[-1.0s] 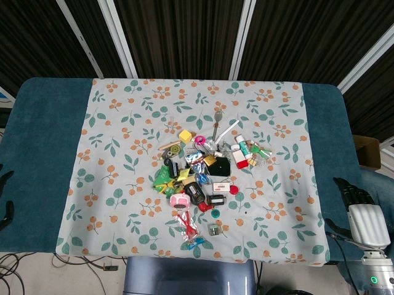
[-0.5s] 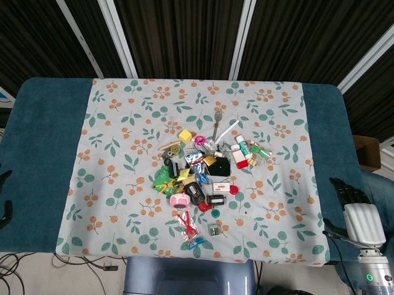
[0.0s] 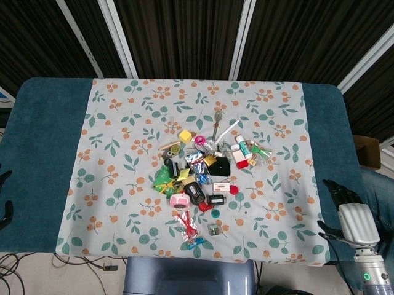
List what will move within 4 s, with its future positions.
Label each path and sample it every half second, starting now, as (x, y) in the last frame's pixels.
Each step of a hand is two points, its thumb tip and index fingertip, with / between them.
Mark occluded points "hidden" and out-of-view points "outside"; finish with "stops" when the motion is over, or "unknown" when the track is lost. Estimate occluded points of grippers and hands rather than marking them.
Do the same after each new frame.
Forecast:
pink and white toy case: (180, 200) (180, 200) (180, 200) (180, 200) (179, 200) (177, 201) (178, 202) (182, 197) (189, 187)
small yellow snack packet: (183, 175) (183, 175) (183, 175) (183, 175) (183, 174) (183, 174) (180, 174) (175, 176) (174, 176)
left robot hand: (8, 201)/(12, 171) (6, 201)/(8, 171) (4, 200)/(5, 170) (2, 200)/(2, 169) stops
right robot hand: (318, 222)/(323, 181) (276, 202)/(270, 160) (228, 202)/(212, 162) (204, 210)/(189, 177) (192, 213)/(180, 185) (183, 211)/(173, 186) (181, 210)/(173, 188) (184, 205)/(178, 184) (190, 196)/(185, 175)

